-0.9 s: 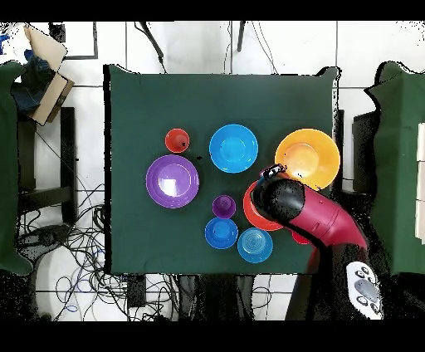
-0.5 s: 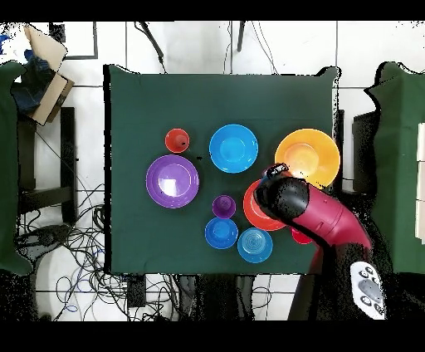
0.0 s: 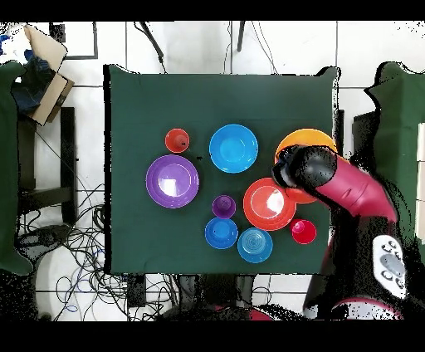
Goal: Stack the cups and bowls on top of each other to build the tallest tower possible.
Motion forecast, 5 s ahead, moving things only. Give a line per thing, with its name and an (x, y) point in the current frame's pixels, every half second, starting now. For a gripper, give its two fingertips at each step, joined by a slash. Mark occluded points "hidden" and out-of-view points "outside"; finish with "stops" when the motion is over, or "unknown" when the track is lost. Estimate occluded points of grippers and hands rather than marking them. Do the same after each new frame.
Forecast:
small red-orange bowl: (302, 183) (320, 159) (319, 136) (310, 122) (303, 116) (296, 111) (285, 107) (276, 108) (269, 107) (266, 105) (266, 105)
gripper: (296, 164)/(296, 164) (315, 144)/(315, 144) (313, 117)/(313, 117) (303, 103)/(303, 103) (296, 99)/(296, 99) (287, 94)/(287, 94) (276, 90)/(276, 90) (266, 91)/(266, 91) (258, 89)/(266, 97) (262, 86)/(271, 95) (269, 79)/(279, 90)

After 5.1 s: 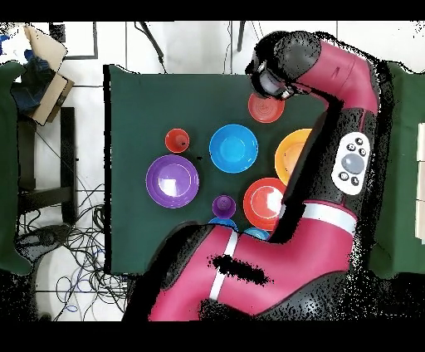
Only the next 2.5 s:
gripper: (269, 79)/(279, 90) (256, 86)/(265, 97) (233, 97)/(241, 109) (226, 104)/(234, 116) (224, 111)/(233, 124) (217, 123)/(226, 136)

